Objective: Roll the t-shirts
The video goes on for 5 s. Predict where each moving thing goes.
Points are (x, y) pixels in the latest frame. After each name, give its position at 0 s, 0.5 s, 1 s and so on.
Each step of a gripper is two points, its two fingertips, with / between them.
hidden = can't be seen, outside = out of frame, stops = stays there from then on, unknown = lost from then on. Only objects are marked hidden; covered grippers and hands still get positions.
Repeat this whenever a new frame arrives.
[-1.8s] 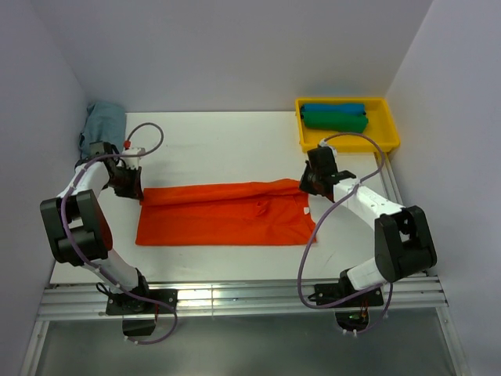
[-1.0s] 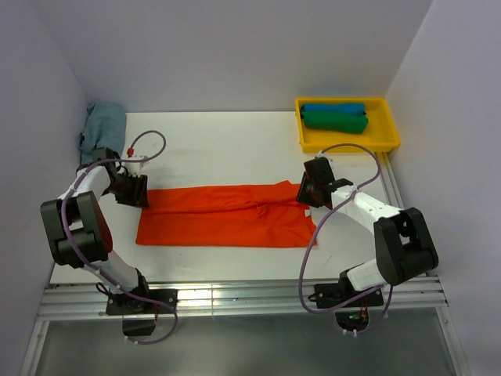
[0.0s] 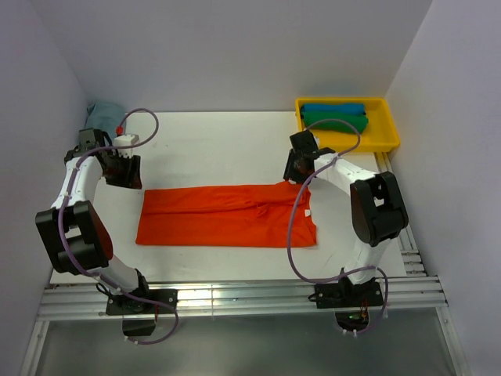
robot's left gripper: (130, 185)/(141, 186) (133, 185)/(144, 186) (134, 185)/(145, 187) (137, 185)/(147, 187) (139, 185)/(150, 187) (140, 185)/(150, 187) (141, 186)/(151, 188) (141, 186)/(151, 188) (142, 186)/(152, 188) (146, 189)/(156, 192) (147, 193)/(157, 195)
robot's right gripper: (287, 179)/(297, 182) (289, 190)/(298, 192) (293, 186)/(293, 186) (296, 195)/(296, 195) (293, 200)/(304, 202) (290, 188)/(298, 189) (291, 192)/(298, 194) (293, 193)/(293, 193) (295, 188)/(295, 188) (289, 223)/(289, 223) (285, 217)/(295, 219)

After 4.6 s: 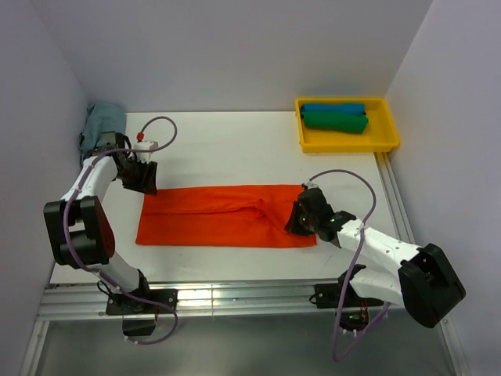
robot's right gripper: (286, 228)/(287, 228) (282, 207)/(292, 209) (261, 201)/(272, 202) (259, 215)/(265, 215) (262, 220)/(267, 221) (258, 208)/(258, 208) (253, 216)/(253, 216) (259, 199)/(259, 199) (266, 216)/(266, 216) stops

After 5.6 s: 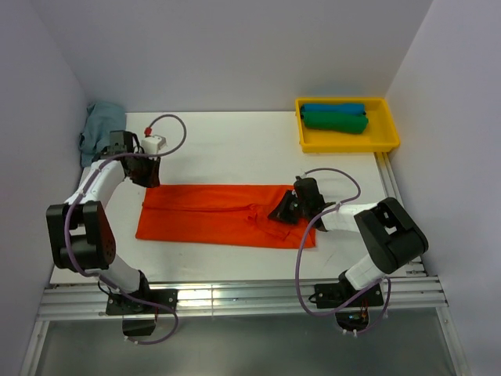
orange t-shirt: (227, 215) (227, 215) (227, 215) (227, 215) (227, 215) (227, 215) (227, 215) (233, 214) (257, 213) (268, 212) (268, 212)
robot's left gripper: (157, 184)/(159, 184) (160, 205)/(161, 205) (155, 208)/(155, 208) (149, 208)/(149, 208) (147, 203)/(150, 204) (145, 183)/(150, 185) (146, 188)/(151, 191) (147, 192)/(152, 194) (148, 195)/(154, 197) (157, 192)/(167, 195) (176, 193)/(184, 193)
robot's right gripper: (270, 216)/(270, 216) (270, 216)/(270, 216) (270, 216)/(270, 216) (274, 215)/(275, 215) (292, 203)/(305, 210) (295, 209)/(313, 218) (296, 213)/(308, 218) (306, 214)/(306, 214) (333, 212)/(333, 212) (338, 202)/(351, 208) (236, 194)/(243, 195)

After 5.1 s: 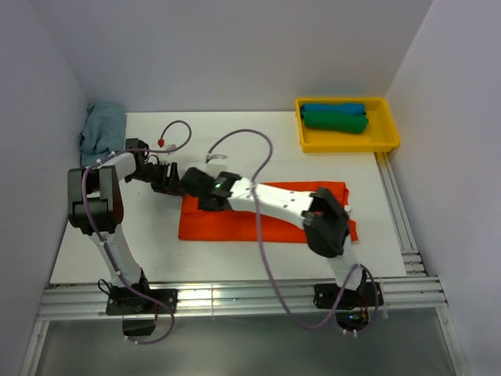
orange t-shirt: (268, 212) (268, 212) (268, 212) (267, 213) (262, 213) (258, 213) (254, 212) stops
robot's left gripper: (179, 193)/(186, 194) (183, 192)/(190, 191) (186, 192)/(192, 191) (187, 192)/(189, 192) (183, 194)/(183, 194) (174, 196)/(174, 196) (174, 193)/(176, 193) (171, 182)/(179, 184) (162, 183)/(174, 183) (161, 207)/(171, 204) (164, 208)/(173, 204)
robot's right gripper: (208, 203)/(215, 203) (181, 223)/(188, 222) (179, 233)/(187, 232) (180, 235)/(184, 234) (179, 238)/(179, 238) (175, 239)/(175, 239) (169, 232)/(169, 232) (170, 235)/(170, 235) (170, 233)/(170, 233) (173, 234)/(173, 234) (178, 236)/(178, 236)

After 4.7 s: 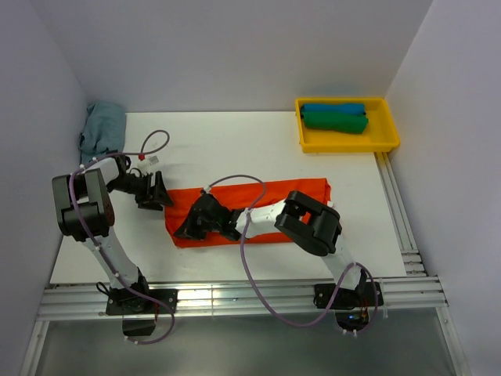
robot's left gripper: (163, 208)/(173, 204) (166, 207)/(171, 205) (170, 202)/(170, 202) (175, 197)/(176, 197) (174, 197)/(177, 198) (167, 194)/(180, 195) (165, 189)/(178, 188) (168, 192)/(179, 190) (175, 194)/(175, 194) (176, 190)/(176, 190) (177, 182)/(177, 182)
robot's right gripper: (175, 235)/(175, 235) (178, 235)/(178, 235) (185, 236)/(185, 236) (184, 229)/(189, 230) (166, 203)/(175, 203) (172, 220)/(181, 218) (162, 226)/(171, 223) (164, 241)/(175, 236) (170, 241)/(172, 240) (178, 230)/(179, 230) (177, 228)/(177, 228)

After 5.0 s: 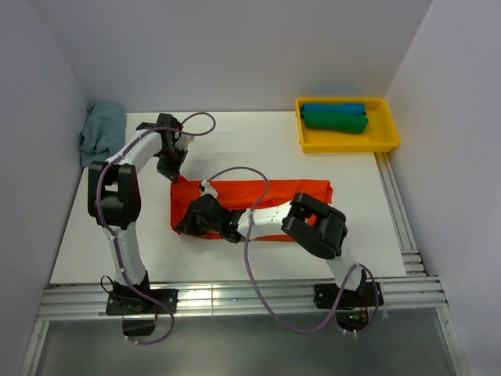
robot's left gripper: (177, 182)/(177, 182) (182, 179)/(182, 179) (183, 181)/(183, 181) (187, 182)/(189, 182) (188, 173)/(200, 178) (176, 164)/(180, 165) (177, 183)/(178, 183) (183, 187)/(186, 187) (186, 190)/(187, 190) (194, 194)/(196, 194) (196, 196)/(198, 196)
robot's right gripper: (177, 228)/(177, 228) (171, 222)/(171, 222) (178, 227)/(178, 227) (187, 230)/(187, 230) (192, 231)/(192, 231) (193, 231)/(193, 231) (194, 231)/(194, 231) (194, 230)/(194, 230) (196, 232)/(196, 232) (198, 229)/(198, 229) (189, 220)/(197, 224)

